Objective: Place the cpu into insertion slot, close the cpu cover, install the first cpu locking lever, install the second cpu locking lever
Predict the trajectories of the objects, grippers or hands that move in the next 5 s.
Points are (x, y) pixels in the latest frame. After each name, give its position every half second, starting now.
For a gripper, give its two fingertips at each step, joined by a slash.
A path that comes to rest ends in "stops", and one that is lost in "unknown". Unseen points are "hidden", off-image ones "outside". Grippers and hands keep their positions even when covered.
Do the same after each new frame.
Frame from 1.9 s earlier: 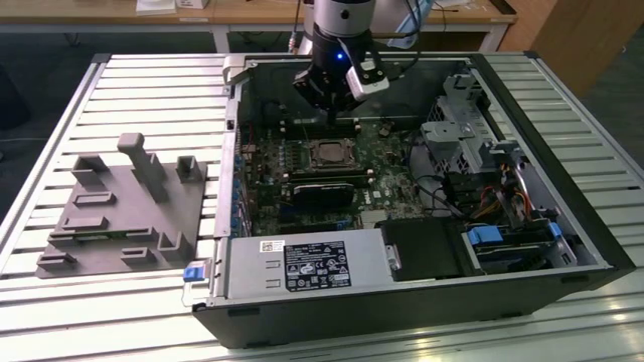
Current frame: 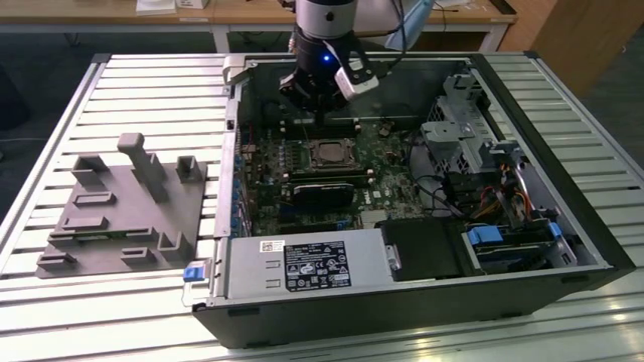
metal cpu locking lever: (305, 131) (305, 131) (305, 131) (305, 131) (305, 131) (305, 131) (305, 131) (306, 131) (309, 130) (313, 130) (325, 132)
gripper: (318, 132)/(318, 132) (310, 132)/(310, 132) (306, 133)/(306, 133) (301, 133)/(300, 133) (297, 132)/(297, 132) (295, 131)/(295, 131) (295, 128)/(294, 128) (296, 127)/(295, 127) (301, 126)/(301, 127) (312, 126)/(311, 126) (318, 126)/(317, 126)

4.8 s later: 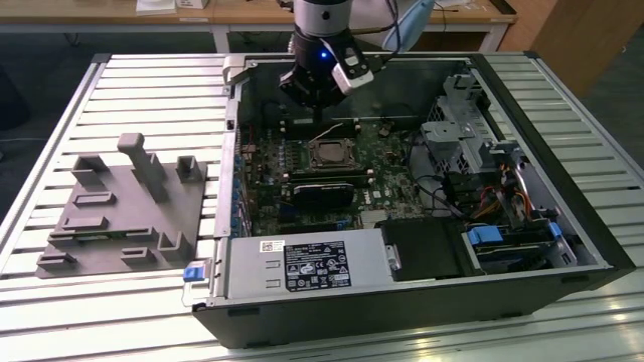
gripper: (317, 126)/(317, 126) (317, 123)/(317, 123) (319, 124)/(318, 124) (322, 125)/(322, 125) (324, 128)/(323, 128) (325, 130)/(325, 130) (328, 130)/(327, 130) stops

